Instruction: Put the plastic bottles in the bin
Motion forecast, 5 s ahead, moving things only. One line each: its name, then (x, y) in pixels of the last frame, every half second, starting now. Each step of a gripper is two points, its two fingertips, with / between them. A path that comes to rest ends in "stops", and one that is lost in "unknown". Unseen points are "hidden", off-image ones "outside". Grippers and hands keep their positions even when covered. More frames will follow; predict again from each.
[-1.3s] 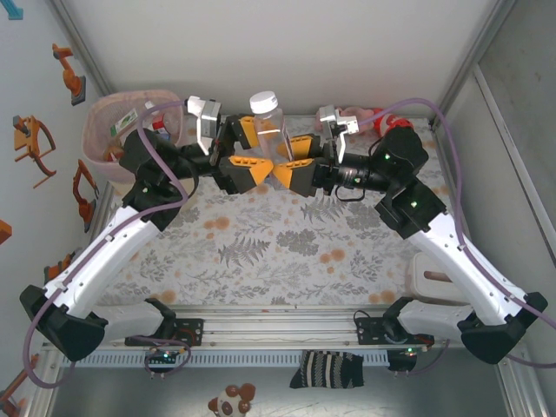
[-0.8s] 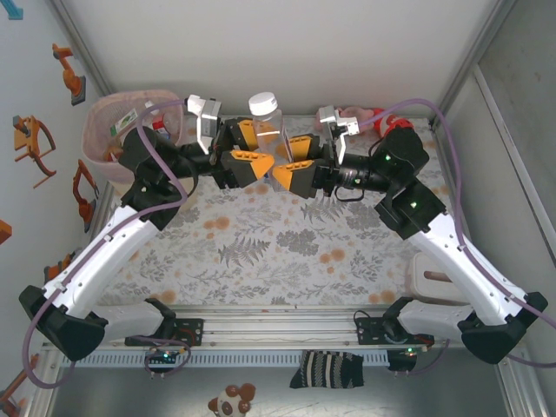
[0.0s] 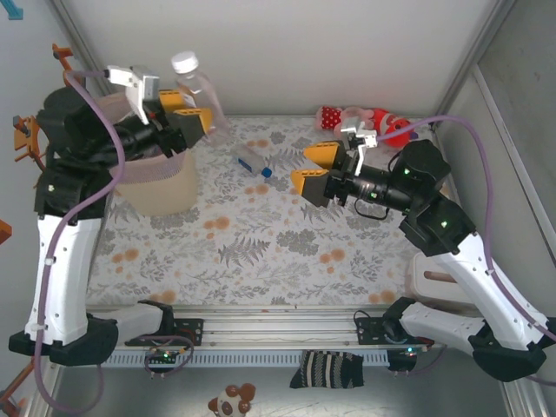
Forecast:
clear bottle with white cap: (202, 100) (143, 114) (108, 120) (105, 125) (108, 132) hidden hidden (106, 136) stops
robot's left gripper: (194, 98)/(210, 112) (124, 112)/(146, 112) (92, 111)/(116, 113) (94, 124)/(116, 126) (101, 128)/(126, 129) (97, 118)/(125, 118) (175, 118)/(198, 121) (232, 125)/(261, 128) (237, 152)/(263, 144) (240, 160)/(262, 148) (245, 166)/(261, 158)
robot's right gripper: (293, 174)/(305, 154) (291, 175)/(304, 155) (284, 178)/(298, 158) (283, 176)/(296, 158) (285, 176)/(298, 157) (291, 178)/(304, 158) (296, 177)/(312, 162) (304, 177)/(322, 164) (306, 178)/(323, 166) (311, 180)/(330, 168) (316, 181)/(334, 169)

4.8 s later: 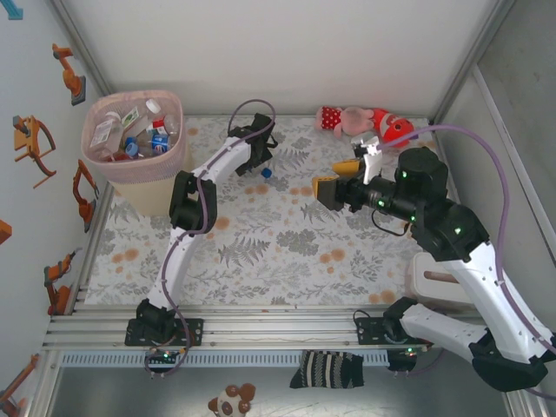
small bottle with blue cap: (251, 161) (252, 154) (250, 128) (226, 107) (196, 115) (166, 122) (158, 129) (156, 136) (156, 139) (156, 139) (157, 134)
robot's left gripper: (243, 167)/(261, 157) (246, 164)/(261, 157) (248, 127)/(265, 124) (215, 100)/(232, 100) (155, 104)/(174, 103) (154, 127)/(172, 127) (144, 130)/(171, 131) (137, 138)/(171, 139) (133, 193)/(166, 186) (142, 218)/(173, 212) (158, 204)/(187, 203)
robot's right gripper: (314, 181)/(333, 169) (317, 181)/(335, 169) (316, 178)/(334, 166) (314, 177)/(332, 166) (308, 175)/(325, 164) (303, 174)/(320, 164) (302, 172)/(319, 162) (320, 172)/(345, 162) (358, 186)/(396, 183) (378, 206)/(410, 208) (379, 196)/(409, 199)

